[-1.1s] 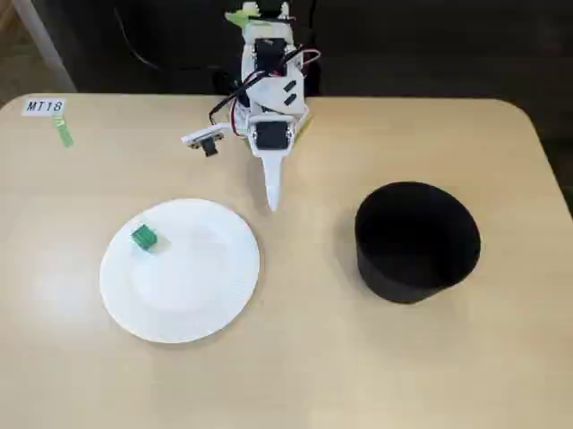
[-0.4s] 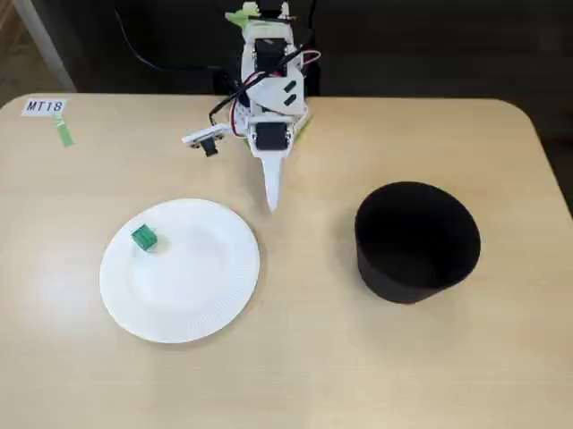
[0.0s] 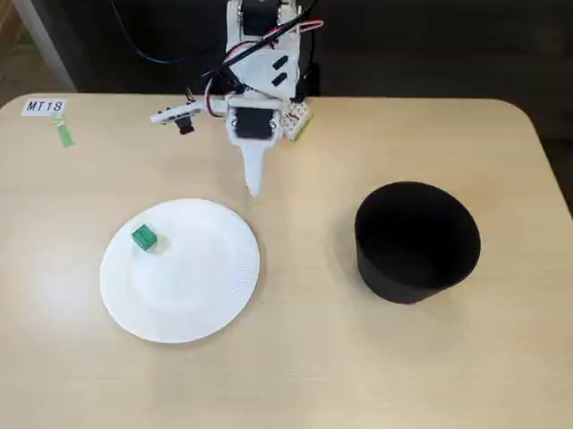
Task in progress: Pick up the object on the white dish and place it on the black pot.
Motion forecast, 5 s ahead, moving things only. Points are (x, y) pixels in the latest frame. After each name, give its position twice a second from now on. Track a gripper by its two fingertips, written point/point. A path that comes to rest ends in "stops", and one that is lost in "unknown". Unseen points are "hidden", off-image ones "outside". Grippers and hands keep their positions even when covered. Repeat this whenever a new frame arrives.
green cube: (144, 237) (144, 237) (144, 237) (145, 237) (148, 238) (147, 232) (229, 217) (366, 197) (425, 217) (426, 240) (418, 261)
gripper: (250, 193)/(250, 193) (187, 202)/(186, 203) (167, 203)/(137, 230) (165, 207)/(138, 231) (160, 222)/(135, 245) (155, 228)/(145, 236) (144, 221)/(133, 228) (353, 198)/(360, 200) (432, 212)/(444, 215) (417, 230)/(444, 238) (403, 222)/(407, 223)

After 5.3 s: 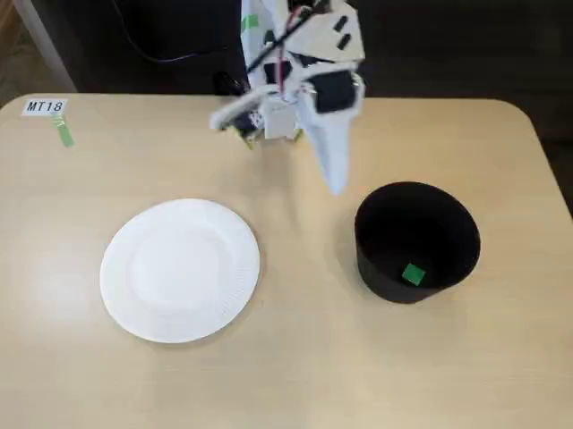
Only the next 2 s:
gripper: (349, 193)/(349, 193) (252, 179)/(252, 179) (263, 200)/(263, 200) stops

